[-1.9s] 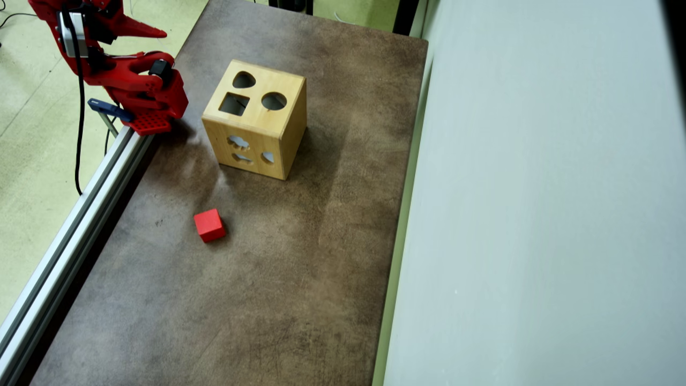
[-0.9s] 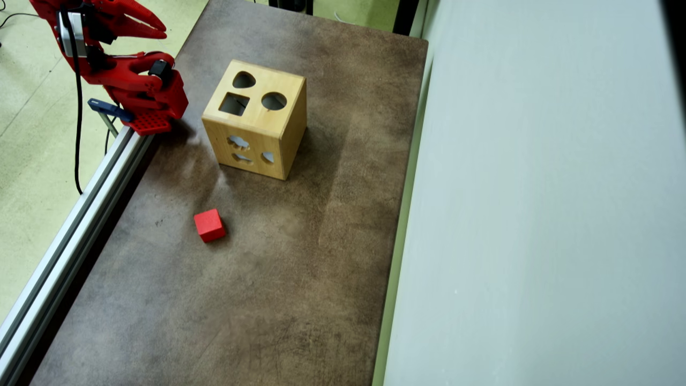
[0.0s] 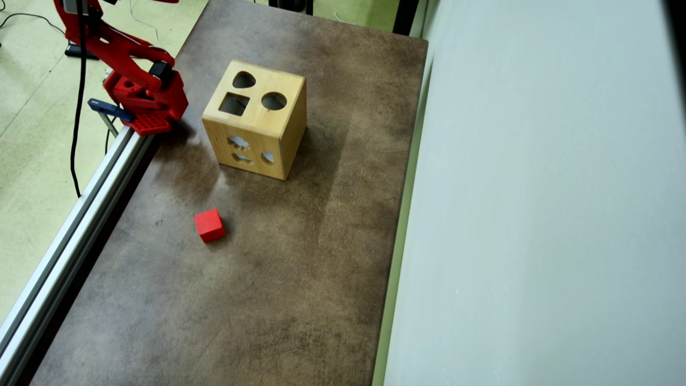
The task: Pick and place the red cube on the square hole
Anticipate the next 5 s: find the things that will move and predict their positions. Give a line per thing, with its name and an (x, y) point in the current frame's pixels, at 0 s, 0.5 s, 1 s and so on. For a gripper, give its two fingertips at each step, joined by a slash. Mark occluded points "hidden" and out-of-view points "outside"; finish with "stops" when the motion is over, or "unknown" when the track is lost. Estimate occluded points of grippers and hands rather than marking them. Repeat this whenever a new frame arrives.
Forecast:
gripper: (188, 9)/(188, 6) (202, 93)/(205, 92) (183, 129)/(186, 128) (187, 164)/(190, 164) (190, 191)/(193, 191) (190, 191)/(193, 191) (190, 192)/(199, 191) (179, 194)/(225, 190) (182, 198)/(227, 195) (185, 203)/(228, 196) (191, 230)/(232, 216)

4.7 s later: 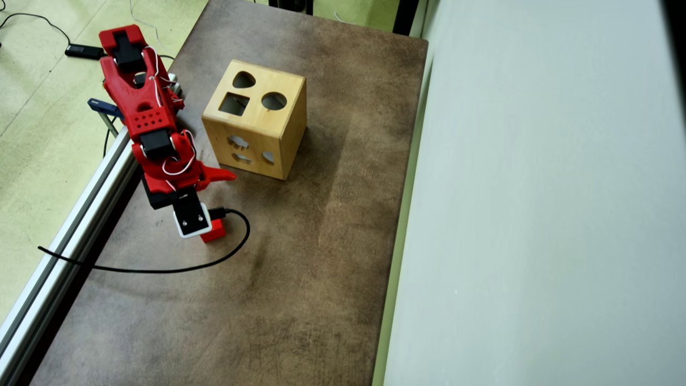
red cube: (210, 225) (210, 225) (210, 225) (210, 225) (210, 225) (210, 225) (210, 225) (208, 226) (205, 227) (191, 232) (170, 210)
gripper: (185, 204)/(227, 192) (191, 234)/(231, 221) (191, 232)/(231, 219) (192, 232)/(232, 219) (192, 232)/(223, 224) (193, 231)/(224, 225) (193, 231)/(220, 226) (193, 232)/(216, 227) (193, 232)/(209, 228) (179, 237)/(197, 234) (164, 216)/(181, 216)

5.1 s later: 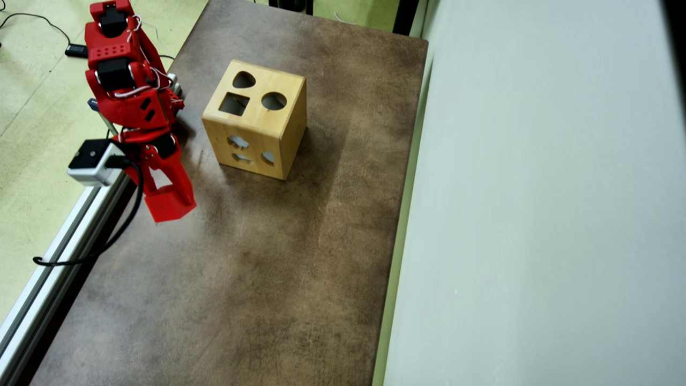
red cube: (166, 204) (188, 138) (213, 93) (219, 81) (225, 76) (223, 85) (225, 91) (228, 94) (230, 96) stops
gripper: (162, 207)/(178, 208) (185, 148)/(197, 142) (211, 101)/(225, 94) (210, 88)/(225, 84) (220, 82)/(235, 82) (217, 87)/(232, 89) (219, 91)/(234, 94) (220, 93)/(235, 96) (220, 94)/(235, 97) (226, 97)/(241, 100) (227, 97)/(242, 100)

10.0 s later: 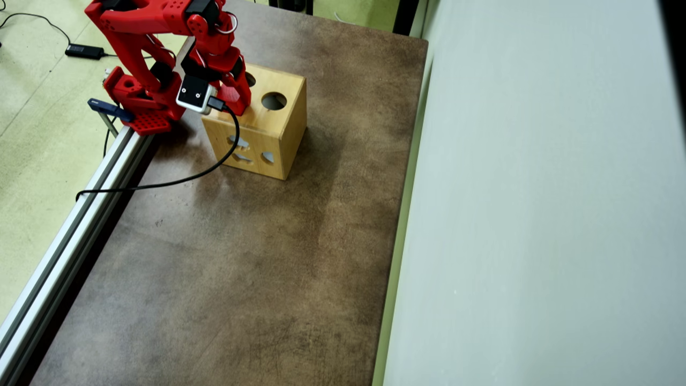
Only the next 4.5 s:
gripper: (223, 100)/(237, 106) (219, 101)/(234, 108) (218, 99)/(243, 110) (210, 85)/(277, 111) (208, 83)/(275, 107) (181, 52)/(220, 26) (155, 35)/outside stops

